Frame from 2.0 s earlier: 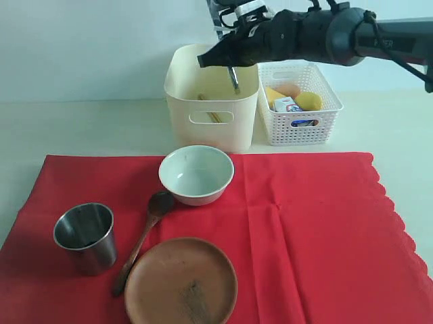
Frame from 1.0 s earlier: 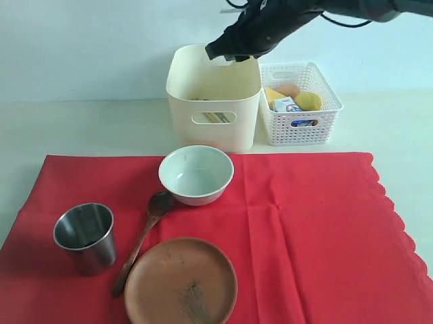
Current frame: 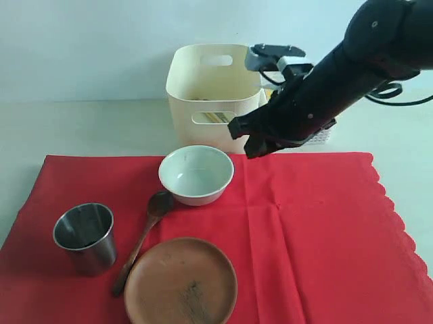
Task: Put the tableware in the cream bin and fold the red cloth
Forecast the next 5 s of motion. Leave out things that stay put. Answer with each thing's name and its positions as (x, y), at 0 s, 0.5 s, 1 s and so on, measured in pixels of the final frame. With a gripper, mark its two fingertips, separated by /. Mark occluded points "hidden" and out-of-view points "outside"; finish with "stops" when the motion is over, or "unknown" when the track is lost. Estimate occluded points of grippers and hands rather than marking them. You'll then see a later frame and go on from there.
white bowl: (196, 175) (196, 175) (199, 178) (197, 122) (204, 48) (214, 51) (216, 76) (218, 100) (219, 105) stops
cream bin: (214, 99) (214, 99) (214, 99) (214, 99) (214, 99) (215, 99) (219, 99) stops
robot's right gripper: (245, 153)/(253, 152) (226, 170)/(248, 169) (224, 177)/(227, 177) (219, 126)/(222, 126) (235, 40)/(238, 40) (233, 42)/(236, 42) (237, 73)/(240, 72) (230, 79)/(252, 74) (232, 42)/(255, 38) (268, 20)/(268, 20) (338, 33)/(339, 33)

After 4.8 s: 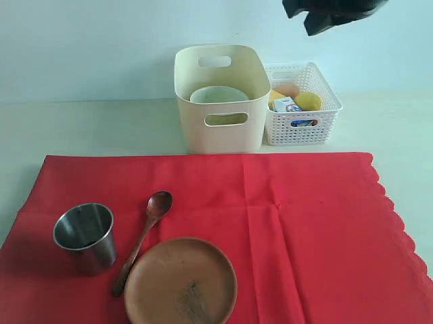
robot's right gripper: (307, 29)/(308, 29) (393, 33)/(393, 33) outside outside outside outside outside stops

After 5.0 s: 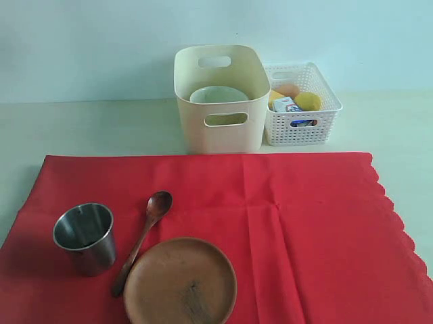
steel cup: (85, 238) (85, 238) (85, 238) (85, 238) (85, 238) (85, 238) (84, 238) (76, 225) (64, 173) (54, 129) (47, 116)
robot's left gripper: outside (6, 245)/(43, 269) (58, 240)/(83, 281) (62, 232)/(88, 266) (78, 217)/(102, 249) (85, 233)/(105, 267) (89, 249)/(102, 274) (91, 248)/(92, 251) (80, 194)/(82, 197) (59, 147)/(61, 150) (50, 127)/(53, 131)

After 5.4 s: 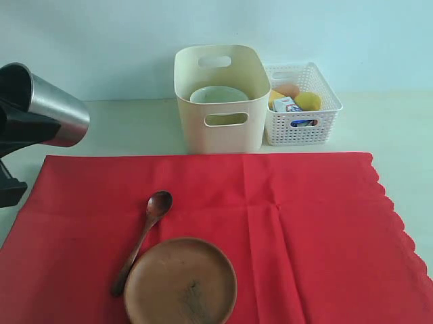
steel cup: (43, 105) (43, 115) (43, 110) (57, 108) (73, 93) (139, 71) (197, 60) (211, 83) (208, 96) (204, 111) (204, 111)
robot's left gripper: (51, 127)/(53, 131) (52, 137)/(54, 141) (52, 132)/(55, 136) (53, 132)/(55, 136) (87, 110)/(90, 113) (127, 64)/(129, 67) (208, 65)/(210, 68) (221, 95)/(222, 97) (214, 74)/(230, 99) (203, 63)/(223, 87) (150, 114)/(176, 132)

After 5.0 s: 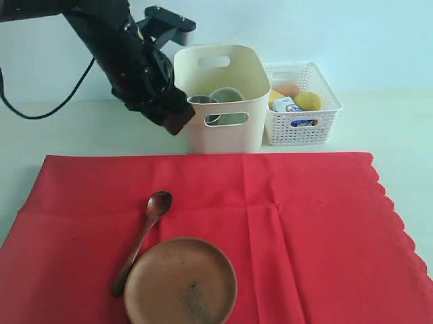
wooden spoon: (143, 240) (143, 240) (143, 240) (143, 240) (143, 240) (146, 238) (150, 235) (161, 210) (168, 169) (167, 100) (183, 55)
robot's left gripper: (150, 114)/(176, 132) (120, 206)/(149, 222) (139, 216)/(168, 232) (137, 216)/(166, 231) (136, 225)/(165, 238) (138, 232)/(158, 243) (152, 238)/(158, 241) (163, 214)/(169, 217) (171, 175)/(177, 179) (172, 104)/(179, 107) (156, 17)/(165, 19)

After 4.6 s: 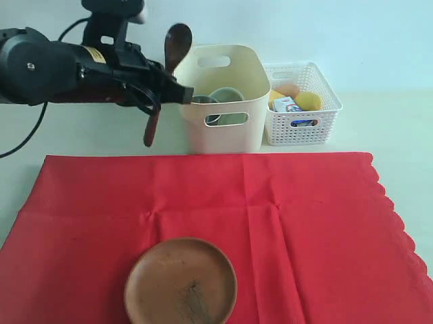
wooden spoon: (166, 82) (188, 49) (210, 15) (226, 35) (231, 82) (233, 98) (235, 107) (236, 113) stops
robot's left gripper: (167, 84)/(175, 86) outside/(165, 1) outside (229, 28)/(236, 29) (227, 59)/(240, 63) (212, 55)/(244, 63) (158, 73)/(193, 86) (161, 157)/(194, 169) (143, 203)/(175, 217) (127, 249)/(157, 259) (125, 262)/(156, 272)

